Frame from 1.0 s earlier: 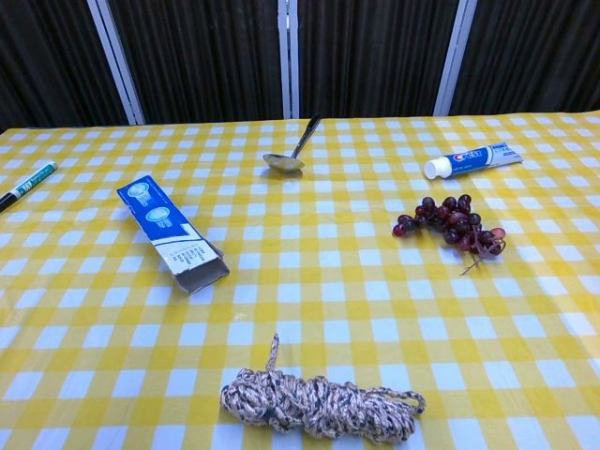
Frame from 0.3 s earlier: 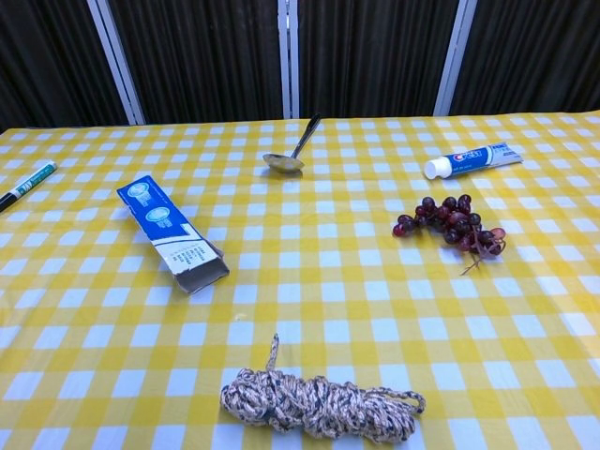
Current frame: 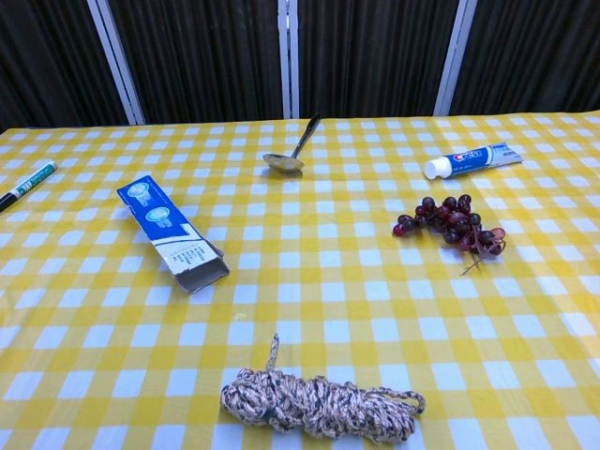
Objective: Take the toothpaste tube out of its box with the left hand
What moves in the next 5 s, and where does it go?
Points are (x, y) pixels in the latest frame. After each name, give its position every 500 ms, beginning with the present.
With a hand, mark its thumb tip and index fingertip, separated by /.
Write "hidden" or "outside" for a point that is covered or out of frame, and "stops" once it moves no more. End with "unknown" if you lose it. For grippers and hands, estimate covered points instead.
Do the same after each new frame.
blue and white toothpaste box: (170, 232) (170, 232) (170, 232) (169, 232) (169, 232) (153, 221) (119, 172) (40, 67) (36, 22) (50, 69) (126, 242)
blue and white toothpaste tube: hidden hidden hidden hidden hidden hidden hidden (61, 99) (124, 221) (122, 226) (122, 226)
left robot hand: outside (17, 198)/(84, 94) (83, 228)/(157, 167) (118, 241)/(178, 191) (142, 249)/(183, 216) (136, 237)/(164, 210) (103, 186)/(136, 159) (19, 75)/(59, 46) outside outside (61, 173)/(135, 72)

